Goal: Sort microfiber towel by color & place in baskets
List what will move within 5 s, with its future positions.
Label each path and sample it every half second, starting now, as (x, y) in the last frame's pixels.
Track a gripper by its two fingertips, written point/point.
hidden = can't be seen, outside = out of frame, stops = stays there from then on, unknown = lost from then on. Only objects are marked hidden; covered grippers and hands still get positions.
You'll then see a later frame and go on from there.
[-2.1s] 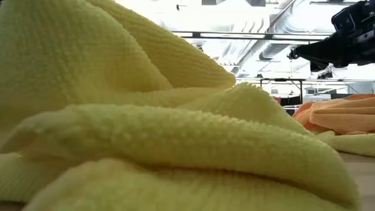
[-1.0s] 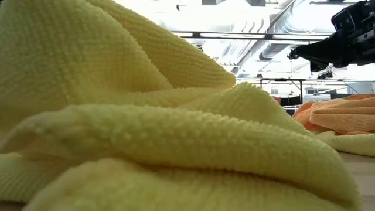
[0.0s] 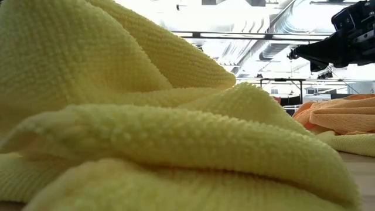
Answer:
robot's left gripper: (98, 40)/(98, 40) (98, 34)/(98, 34) (96, 23)/(96, 23) (103, 32)/(103, 30) (66, 74)/(67, 72) (38, 113)/(37, 115) (44, 83)/(44, 83) (91, 18)/(91, 18) (102, 43)/(102, 43) (102, 81)/(102, 81) (95, 85)/(100, 87)

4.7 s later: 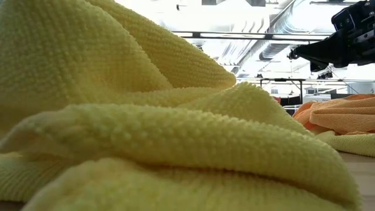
robot's left gripper: (98, 89)/(100, 89) (94, 78)/(101, 79) (97, 94)/(104, 94) (94, 120)/(101, 121) (97, 99)/(104, 99) (95, 80)/(101, 79) (102, 55)/(103, 51) (96, 62)/(95, 59) (95, 61)/(93, 59) (99, 64)/(97, 62) (102, 63)/(100, 61)
robot's right gripper: (294, 53)/(294, 53) (295, 53)/(295, 53) (295, 53)/(294, 53) (294, 53)/(294, 53) (295, 53)/(294, 53) (294, 53)/(294, 53) (295, 53)/(295, 53) (294, 53)/(294, 53) (284, 43)/(284, 43) (235, 28)/(235, 28) (194, 65)/(196, 66)

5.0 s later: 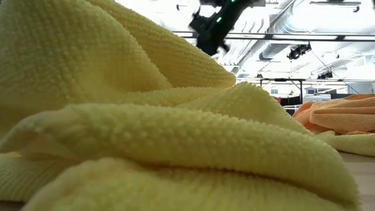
yellow microfiber towel: hidden hidden hidden hidden (232, 58) (266, 59) (275, 77) (270, 90) (273, 102) (274, 112) (276, 115)
robot's right gripper: (194, 65)/(196, 66) (190, 111)/(197, 110) (192, 127)/(194, 126) (192, 80)/(193, 80) (239, 38)/(239, 38) (273, 50)/(273, 50) (277, 69)/(277, 69) (268, 78)/(268, 78) (268, 95)/(268, 95) (266, 110)/(266, 110) (268, 128)/(274, 126)

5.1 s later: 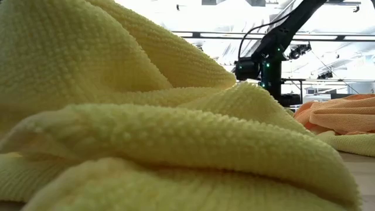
robot's left gripper: (99, 61)/(97, 58) (99, 61)/(98, 58) (109, 56)/(109, 52) (116, 55)/(116, 51) (115, 57)/(114, 54) (109, 63)/(107, 61) (99, 62)/(97, 59) (97, 63)/(96, 61) (97, 64)/(96, 60) (97, 64)/(95, 61) (93, 68)/(91, 65)
robot's right gripper: (267, 126)/(274, 125) (266, 99)/(274, 98) (265, 71)/(272, 73) (264, 55)/(268, 58) (243, 27)/(244, 34) (194, 43)/(196, 48) (168, 87)/(170, 87) (175, 116)/(175, 115) (183, 70)/(183, 70) (217, 36)/(217, 36) (251, 34)/(251, 34)

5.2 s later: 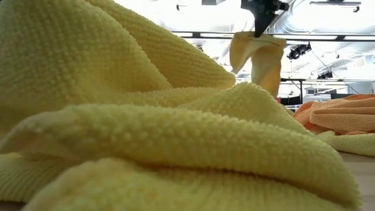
yellow microfiber towel: (261, 60) (266, 77) (271, 94) (276, 111) (277, 109) stops
robot's left gripper: (92, 69)/(90, 66) (92, 69)/(90, 66) (94, 68)/(93, 65) (94, 68)/(93, 65) (94, 68)/(93, 65) (94, 69)/(94, 66) (105, 64)/(105, 61) (110, 47)/(111, 43) (29, 57)/(30, 51) outside outside
robot's right gripper: (259, 38)/(259, 38) (268, 87)/(268, 87) (267, 107)/(267, 107) (265, 124)/(267, 124) (262, 109)/(269, 107) (265, 75)/(271, 76) (252, 76)/(254, 81) (262, 91)/(263, 95) (267, 99)/(268, 102) (266, 97)/(267, 101) (260, 92)/(261, 96)

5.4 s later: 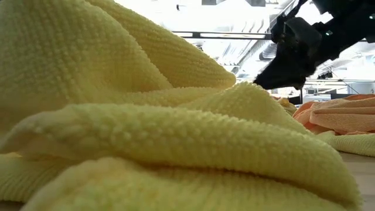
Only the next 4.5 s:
yellow microfiber towel: hidden hidden (186, 32) (187, 37) (217, 50) (257, 68) (255, 96) (259, 100) (264, 105) (268, 108)
robot's left gripper: (39, 47)/(38, 47) (139, 19)/(139, 19) (176, 20)/(176, 20) (181, 19)/(181, 18) (167, 16)/(169, 12) (134, 44)/(134, 39) (127, 43)/(126, 38) (123, 42)/(122, 36) stops
robot's right gripper: (252, 84)/(254, 88) (220, 23)/(222, 31) (185, 25)/(193, 31) (175, 43)/(178, 44) (210, 48)/(210, 48) (256, 62)/(256, 62) (251, 105)/(252, 105) (251, 121)/(254, 121) (247, 105)/(256, 106) (247, 89)/(256, 91)

